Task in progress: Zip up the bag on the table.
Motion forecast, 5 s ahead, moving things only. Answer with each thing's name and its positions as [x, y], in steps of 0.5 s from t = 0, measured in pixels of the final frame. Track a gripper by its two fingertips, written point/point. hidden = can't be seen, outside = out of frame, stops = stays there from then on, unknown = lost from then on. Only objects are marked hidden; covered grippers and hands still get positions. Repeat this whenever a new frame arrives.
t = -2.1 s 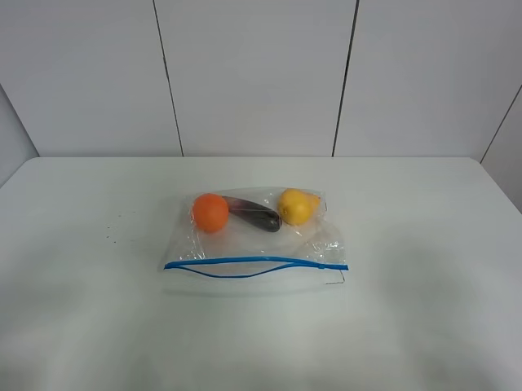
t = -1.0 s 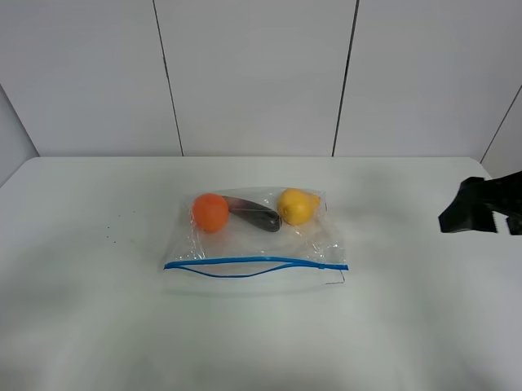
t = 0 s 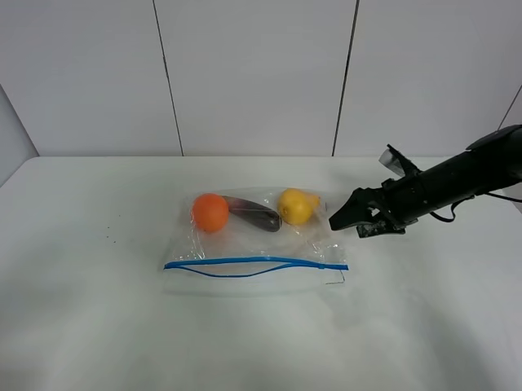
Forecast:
clear zip bag with blue seal: [255, 232] [255, 232] [255, 232] [255, 232] [255, 231] [254, 226] [249, 210] [247, 203] [245, 200] stops
orange: [210, 212] [210, 212] [210, 212] [210, 212] [210, 212] [209, 209] [211, 202] [210, 197] [209, 192] stops
dark purple eggplant: [252, 213] [252, 213] [252, 213] [252, 213] [252, 213] [251, 212] [251, 209] [250, 206] [248, 205] stops
right gripper: [330, 226]/[360, 236] [320, 243]/[341, 255] [316, 248]/[331, 259] [320, 250]/[330, 259] [324, 253]/[329, 259] [322, 247]/[324, 252] [318, 224]/[319, 229] [311, 207]/[311, 212] [302, 194]/[302, 199] [294, 183]/[295, 188] [294, 183]/[295, 188]

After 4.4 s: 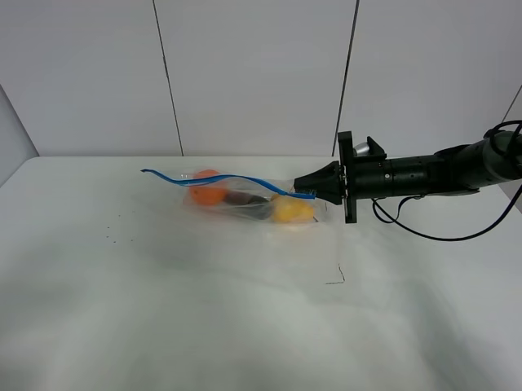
left gripper: outside outside outside outside [159, 130]/[184, 178] [196, 142]/[216, 190] [263, 163]/[274, 212] [282, 169]/[288, 218] [288, 171]/[295, 214] [291, 184]/[294, 199] [284, 186]/[284, 190]

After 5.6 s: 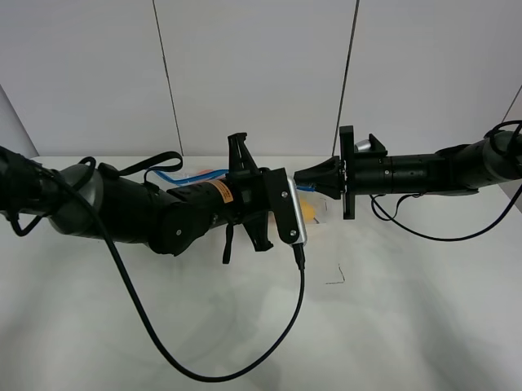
left gripper: [286, 186]/[287, 189] [285, 185]/[286, 189] [250, 179]/[251, 183] [222, 183]/[223, 186] [194, 186]/[195, 189] [175, 186]/[176, 189] [166, 184]/[167, 187] [159, 183]/[160, 186] [153, 182]/[154, 186] [142, 179]/[146, 189] [118, 171]/[135, 193]

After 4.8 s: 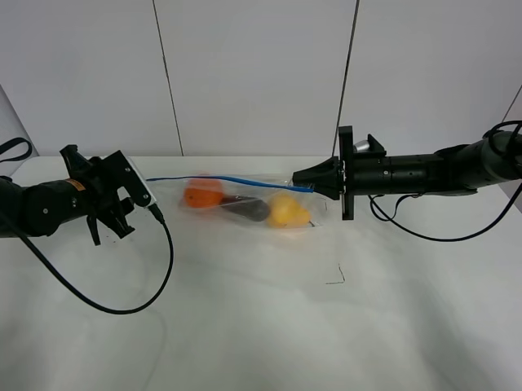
left gripper: [129, 171]/[139, 194] [96, 169]/[125, 190] [82, 198]/[119, 200] [70, 195]/[110, 196] [53, 218]/[100, 213] [9, 218]/[66, 216] [0, 289]/[15, 288] outside outside outside outside
right gripper: [293, 177]/[294, 182] [293, 177]/[294, 182] [293, 175]/[294, 180] [293, 175]/[294, 180] [293, 175]/[294, 180] [293, 175]/[294, 180] [293, 175]/[294, 180] [293, 175]/[294, 180] [293, 175]/[294, 180] [294, 175]/[297, 184] [300, 174]/[314, 203]

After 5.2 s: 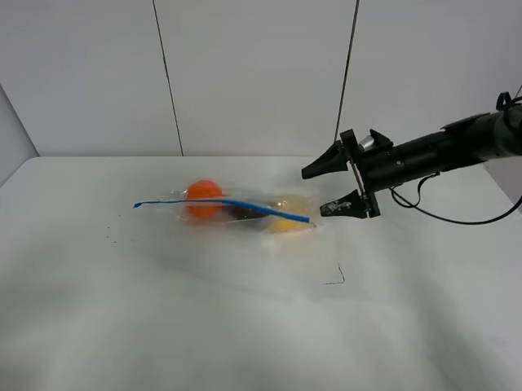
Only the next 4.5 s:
clear zip bag with blue seal: [237, 209] [235, 228] [233, 243] stops
orange: [204, 200] [201, 205] [198, 209] stops
yellow pear: [290, 214] [289, 222] [287, 228] stops
right gripper: [302, 173]/[321, 211] [349, 180]/[381, 197] [388, 188]/[432, 188] [415, 219]/[467, 217] [467, 299]/[520, 298] [499, 346]/[520, 350] outside outside outside outside

